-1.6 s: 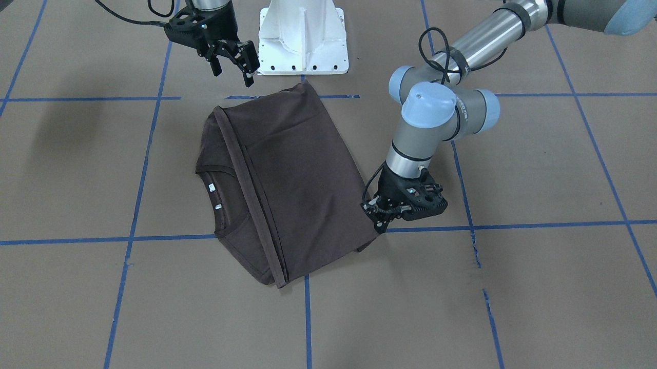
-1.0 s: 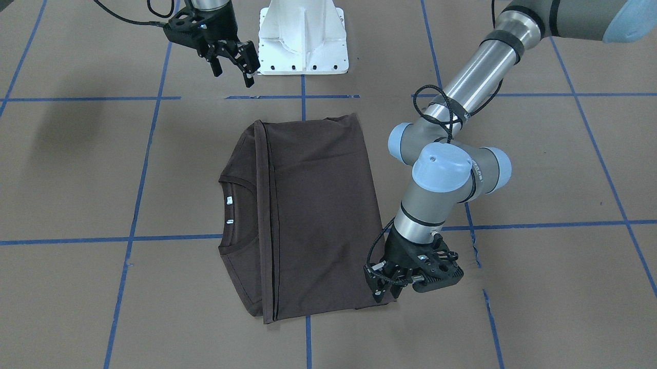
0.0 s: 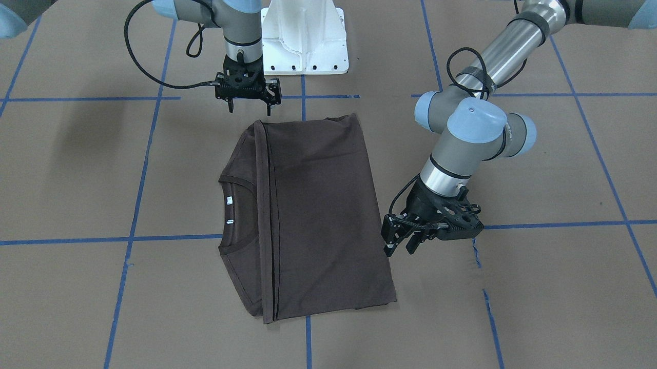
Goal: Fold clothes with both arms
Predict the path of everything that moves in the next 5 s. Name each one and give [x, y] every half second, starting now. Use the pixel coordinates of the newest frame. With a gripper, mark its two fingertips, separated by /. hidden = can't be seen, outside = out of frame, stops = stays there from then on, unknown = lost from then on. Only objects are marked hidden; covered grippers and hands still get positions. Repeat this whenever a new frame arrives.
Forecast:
robot's left gripper: [408, 253]/[387, 255] [406, 251]/[385, 252] [405, 250]/[384, 252] [405, 250]/[384, 252] [403, 249]/[382, 250] [405, 245]/[384, 246] [410, 237]/[389, 238] [410, 236]/[390, 237] [407, 233]/[387, 233] stops
robot's right gripper: [268, 114]/[233, 111] [270, 124]/[237, 123] [265, 131]/[232, 132] [241, 129]/[207, 129] [198, 128]/[162, 128] [238, 141]/[203, 141] [249, 173]/[213, 172] [224, 184]/[187, 183] [250, 160]/[219, 150] [259, 150]/[240, 137] [252, 151]/[233, 137]

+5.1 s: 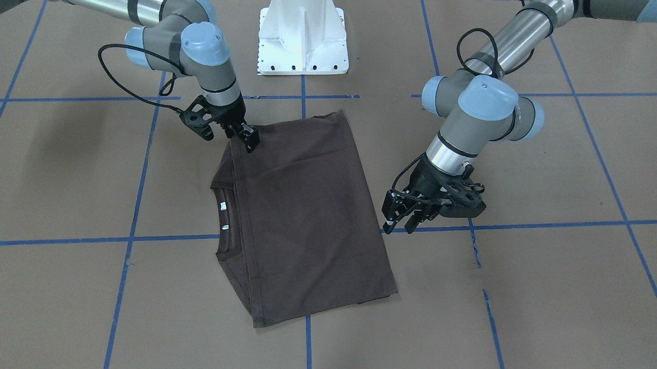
dark brown t-shirt: [302, 220] [302, 220] [302, 220] [302, 220] [301, 217] [295, 195] [293, 188] stops
robot's left gripper: [406, 232]/[386, 232] [406, 232]/[386, 232] [407, 232]/[386, 232] [407, 232]/[386, 232] [407, 228]/[386, 228] [397, 185]/[378, 184] [380, 151]/[362, 151] [364, 111]/[347, 113] [355, 96]/[341, 98] [355, 98]/[343, 100] [348, 100]/[348, 100]
robot's right gripper: [251, 151]/[232, 137] [248, 150]/[233, 139] [247, 149]/[235, 140] [244, 145]/[240, 142] [245, 141]/[243, 140] [254, 110]/[253, 109] [254, 103]/[253, 102] stops

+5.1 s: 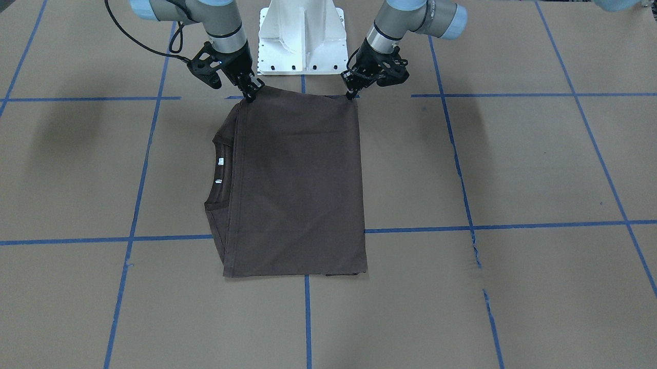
dark brown t-shirt: [292, 184] [290, 175] [288, 165] [288, 169] [289, 185] [291, 201] stops
robot's left gripper: [348, 99]/[348, 99] [344, 73]/[343, 73] [341, 57]/[340, 57] [343, 111]/[342, 111] [352, 180]/[351, 180] [410, 263]/[393, 267] [451, 246]/[414, 248] [587, 241]/[542, 228] outside/[643, 182] outside outside
robot's right gripper: [252, 101]/[250, 100] [247, 90]/[246, 89] [237, 80]/[236, 79] [237, 123]/[236, 123] [235, 182]/[234, 181] [231, 283]/[217, 273] [185, 291]/[154, 270] [14, 261]/outside outside outside outside

